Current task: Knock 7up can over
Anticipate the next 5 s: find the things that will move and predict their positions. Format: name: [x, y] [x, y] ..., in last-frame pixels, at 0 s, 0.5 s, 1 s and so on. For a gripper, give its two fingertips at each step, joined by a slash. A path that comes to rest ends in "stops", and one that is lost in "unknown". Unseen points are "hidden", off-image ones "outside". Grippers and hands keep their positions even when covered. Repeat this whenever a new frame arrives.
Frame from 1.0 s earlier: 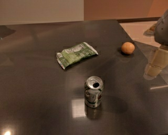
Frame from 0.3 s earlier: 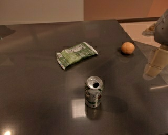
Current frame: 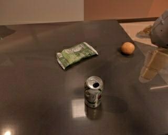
silver and green 7up can: [94, 92] [94, 92] [94, 92] [94, 92] [94, 92] [93, 91] [93, 89] [96, 81] [99, 76] [103, 77] [105, 79]
robot gripper: [142, 81]/[136, 36] [125, 91]/[116, 43] [108, 101]/[99, 53] [101, 107]/[92, 60] [99, 109]/[90, 65] [93, 101]/[88, 74] [91, 96]/[87, 75] [94, 87]/[90, 68] [96, 83]/[92, 64] [101, 84]/[96, 66] [103, 86]/[99, 69]

